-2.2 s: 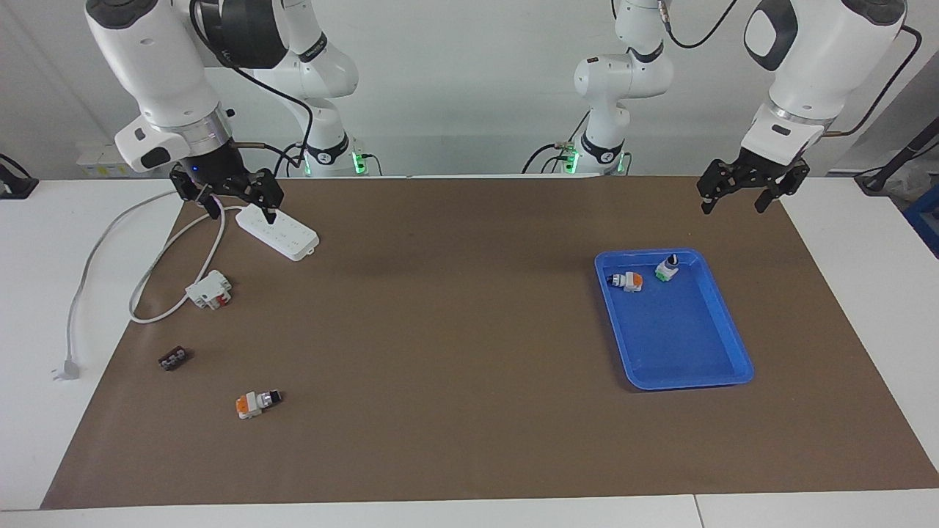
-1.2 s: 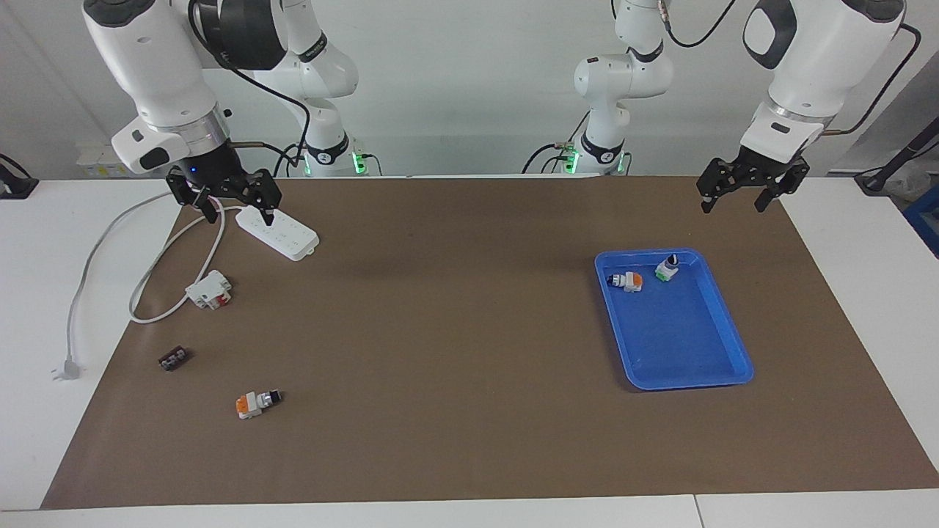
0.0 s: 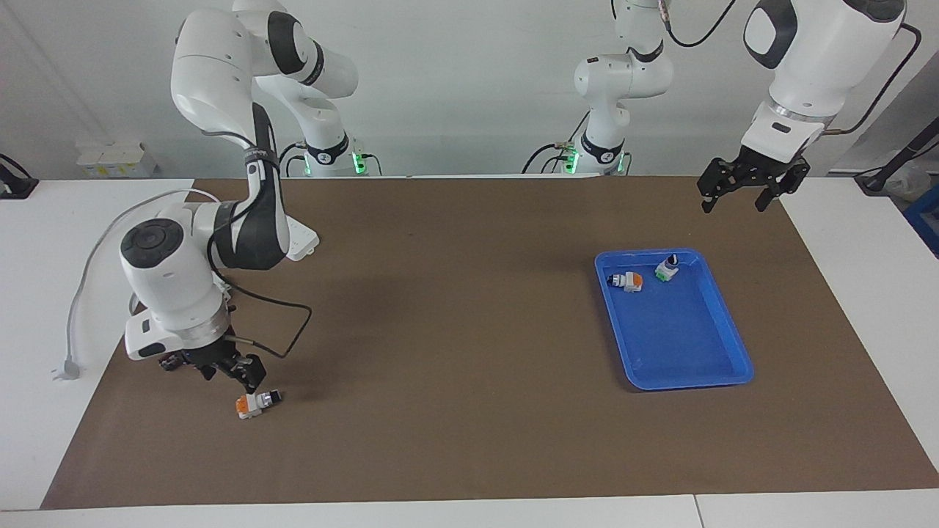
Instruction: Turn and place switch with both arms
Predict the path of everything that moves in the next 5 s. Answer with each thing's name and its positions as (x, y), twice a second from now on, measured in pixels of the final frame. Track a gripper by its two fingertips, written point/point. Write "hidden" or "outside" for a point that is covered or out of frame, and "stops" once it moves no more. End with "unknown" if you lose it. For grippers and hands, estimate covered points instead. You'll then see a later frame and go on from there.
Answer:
orange and white rotary switch: (257, 403) (257, 403) (257, 403) (257, 403) (257, 403) (257, 402) (260, 399) (273, 392) (347, 336) (424, 236) (450, 204)
robot's left gripper: (710, 208)/(760, 206) (710, 208)/(760, 206) (710, 208)/(760, 206) (710, 208)/(760, 206) (710, 208)/(760, 206) (710, 208)/(760, 206) (710, 208)/(760, 206) (709, 208)/(760, 206) (706, 208)/(757, 206) (666, 204)/(710, 207) (627, 196)/(657, 198)
robot's right gripper: (211, 376)/(252, 389) (218, 389)/(247, 412) (224, 400)/(242, 434) (241, 395)/(247, 434) (243, 390)/(245, 430) (245, 390)/(247, 429) (251, 400)/(251, 418) (265, 387)/(265, 406) (348, 332)/(351, 349) (411, 253)/(416, 267) (440, 214)/(443, 229)

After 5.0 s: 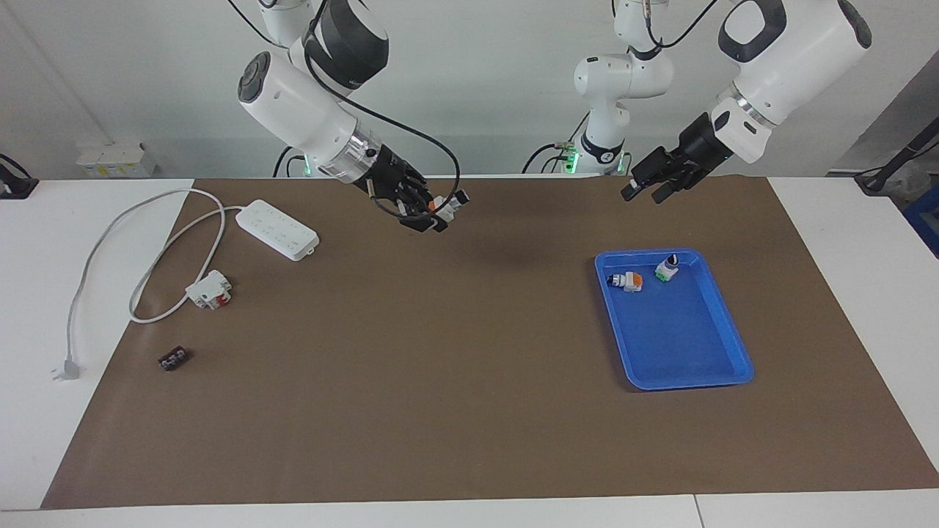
orange and white rotary switch: (449, 204) (472, 196) (489, 192) stops
robot's left gripper: (628, 196)/(658, 198) (584, 196)/(599, 192) (534, 188)/(545, 184) (523, 183)/(532, 179) (506, 176)/(514, 174) (504, 173)/(508, 173) (506, 176)/(510, 176) (511, 182)/(516, 183) stops
robot's right gripper: (439, 215)/(442, 230) (464, 202)/(465, 218) (483, 199)/(485, 216) stops

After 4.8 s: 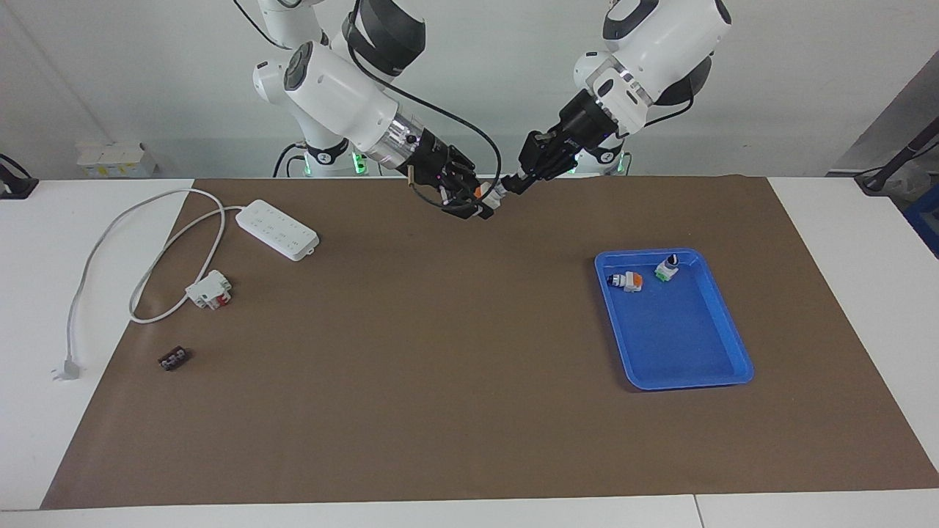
orange and white rotary switch: (493, 194) (493, 194) (491, 194) (491, 195) (489, 197) (487, 197) (487, 198) (487, 199) (490, 202) (528, 226) (627, 258)
robot's left gripper: (511, 187)/(515, 189) (510, 188)/(513, 189) (510, 189)/(513, 190) (512, 191)/(513, 189) (510, 192)/(510, 188) (509, 191)/(508, 187) (509, 192)/(507, 188) (509, 192)/(507, 188) (516, 196)/(514, 192) (545, 213)/(543, 209) (631, 245)/(629, 242)
robot's right gripper: (490, 199)/(491, 215) (489, 199)/(490, 215) (488, 199)/(490, 216) (487, 200)/(489, 217) (484, 202)/(486, 218) (484, 203)/(485, 219) (483, 203)/(485, 220) (483, 203)/(485, 220) (481, 200)/(484, 221) (452, 194)/(463, 223) (380, 202)/(411, 221)

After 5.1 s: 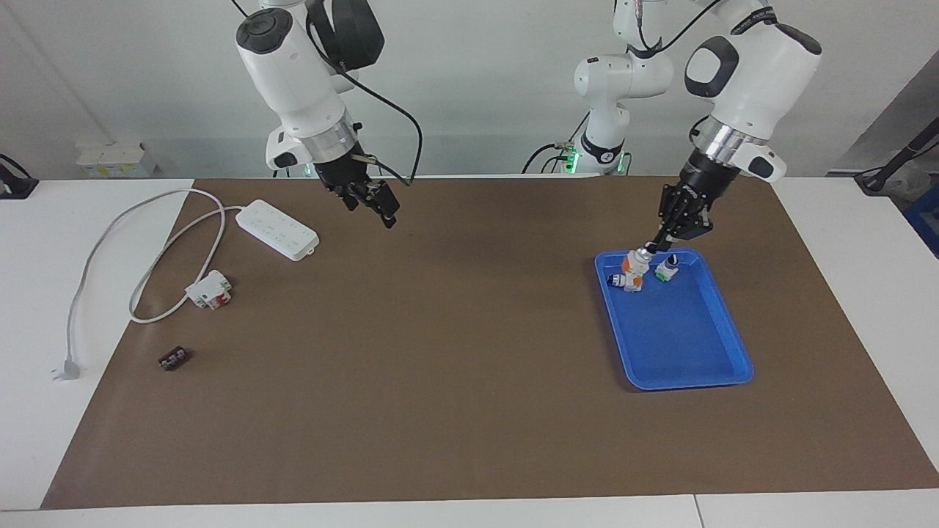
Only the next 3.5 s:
orange and white rotary switch: (638, 261) (694, 258) (693, 254) (676, 273) (679, 293) stops
robot's left gripper: (645, 247)/(643, 244) (718, 246)/(717, 243) (713, 244)/(715, 241) (695, 239)/(709, 230) (686, 215)/(723, 203) (695, 186)/(740, 180) (701, 192)/(749, 188) (697, 195)/(746, 192)
robot's right gripper: (370, 205)/(403, 222) (299, 218)/(343, 228) (270, 221)/(319, 227) (251, 222)/(304, 223) (225, 203)/(278, 205) (223, 199)/(275, 200) (224, 207)/(276, 209) (226, 209)/(279, 211)

